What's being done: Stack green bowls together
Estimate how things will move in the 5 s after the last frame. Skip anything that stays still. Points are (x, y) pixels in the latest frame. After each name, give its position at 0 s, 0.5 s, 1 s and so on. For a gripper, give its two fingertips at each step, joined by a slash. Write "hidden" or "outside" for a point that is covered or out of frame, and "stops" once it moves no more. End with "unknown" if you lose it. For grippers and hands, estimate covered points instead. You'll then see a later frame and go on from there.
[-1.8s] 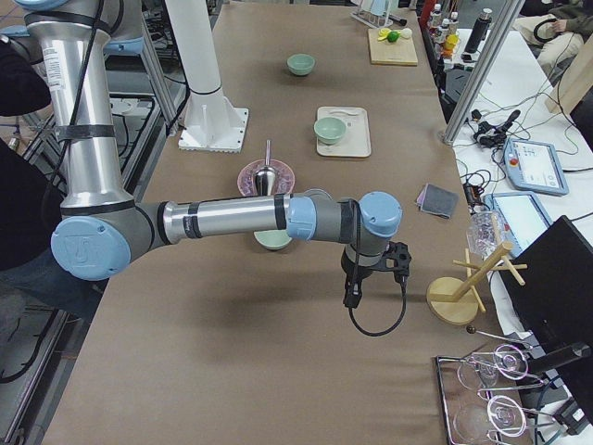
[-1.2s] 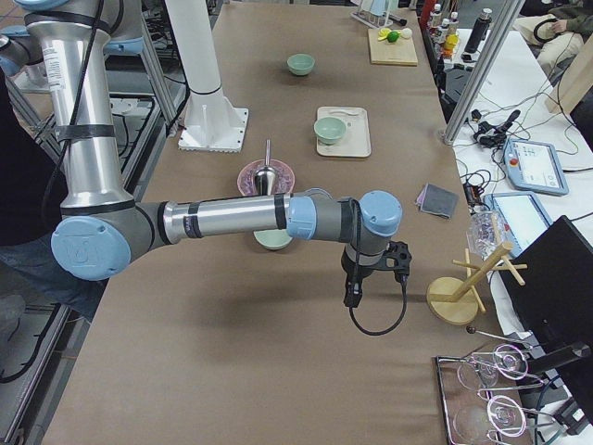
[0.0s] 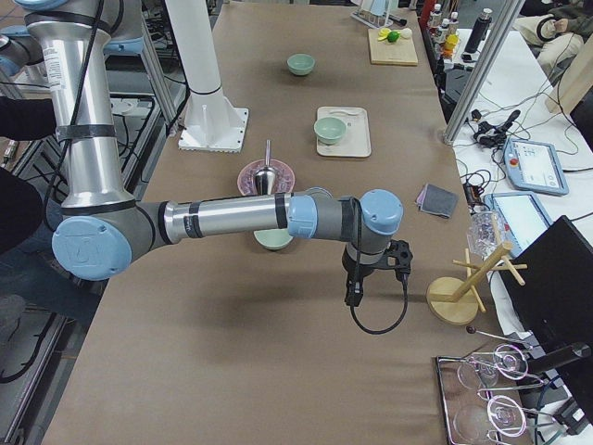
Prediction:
green bowl: (300, 64) (300, 64) (300, 64) (300, 64) (300, 64) (300, 64) (300, 64) (300, 64) (300, 64) (304, 58) (310, 53)
robot's left gripper: outside outside outside outside/(341, 7) (346, 14)/(342, 21) (338, 33)/(335, 39) (321, 45)/(318, 51) (312, 52)/(308, 57) (308, 58)/(304, 62) (305, 62)/(305, 62) (316, 51)/(316, 52)
robot's right gripper: (349, 269)/(349, 301) (350, 269)/(349, 301) (349, 270)/(349, 301) (350, 269)/(350, 300) (353, 267)/(351, 298) (353, 267)/(351, 298) (353, 266)/(351, 298) (356, 263)/(355, 294) (358, 262)/(355, 293) (358, 260)/(355, 291) (355, 253)/(355, 283)

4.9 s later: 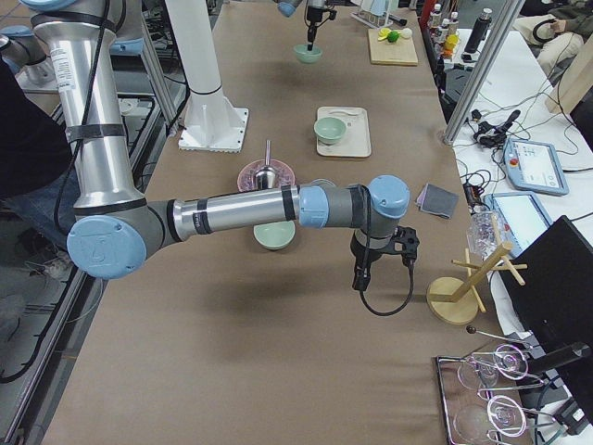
green bowl: (308, 53) (326, 53) (338, 53) (338, 54) (338, 54) (338, 54) (339, 54) (339, 54) (336, 75) (332, 99) (332, 112)
green bowl: (274, 233) (274, 233) (274, 233) (274, 233) (274, 233) (274, 233) (278, 235) (281, 237) (298, 231) (316, 225) (319, 222)
robot's left gripper: (313, 52)/(313, 52) (331, 52)/(331, 52) (335, 53)/(335, 53) (335, 53)/(335, 53) (334, 53)/(335, 54) (334, 53)/(335, 53) (334, 53)/(335, 53) (335, 53)/(336, 54) (334, 73)/(335, 73) (329, 100)/(329, 100) (329, 113)/(329, 113)
robot's right gripper: (356, 254)/(356, 284) (328, 242)/(329, 271) (306, 231)/(305, 257) (295, 229)/(294, 254) (286, 230)/(285, 254) (278, 233)/(278, 253) (274, 244)/(274, 246) (283, 254)/(283, 255) (304, 248)/(304, 250) (318, 241)/(318, 242) (320, 238)/(320, 240)

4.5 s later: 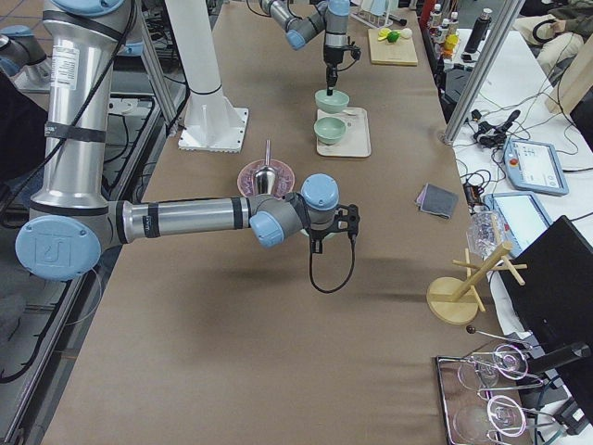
green bowl: (332, 100) (332, 113) (331, 119) (331, 122) (330, 125) hidden hidden hidden hidden hidden hidden
robot's left gripper: (329, 101)/(329, 101) (329, 113)/(329, 113) (329, 116)/(329, 116) (328, 117)/(328, 117) (329, 112)/(331, 117) (339, 91)/(343, 95) (343, 72)/(347, 75) stops
robot's right gripper: (318, 241)/(318, 242) (321, 238)/(321, 240) (321, 237)/(321, 239) (321, 236)/(321, 238) (323, 231)/(323, 232) (341, 195)/(341, 197) (342, 146)/(341, 147) (334, 130)/(333, 131) (331, 131)/(331, 132) (324, 133)/(324, 135) (328, 127)/(327, 137)

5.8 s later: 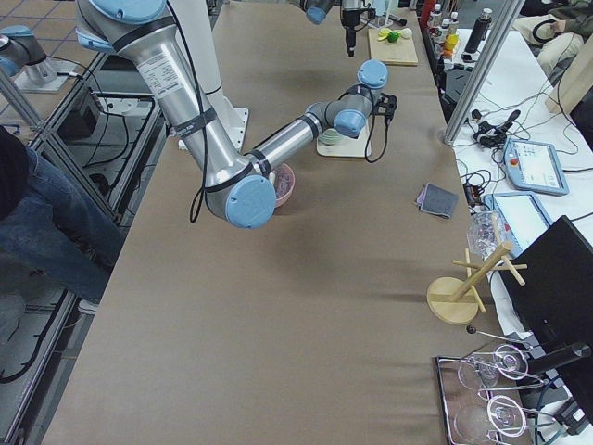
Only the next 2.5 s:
robot's left gripper: (348, 58)/(350, 61) (359, 25)/(356, 32) (351, 6)/(347, 16) (341, 3)/(338, 13) outside/(335, 7) outside/(334, 4)
robot's right gripper: (354, 114)/(350, 136) (378, 160)/(377, 184) (372, 229)/(378, 252) (349, 256)/(350, 285) (331, 263)/(329, 293) (331, 261)/(328, 292)

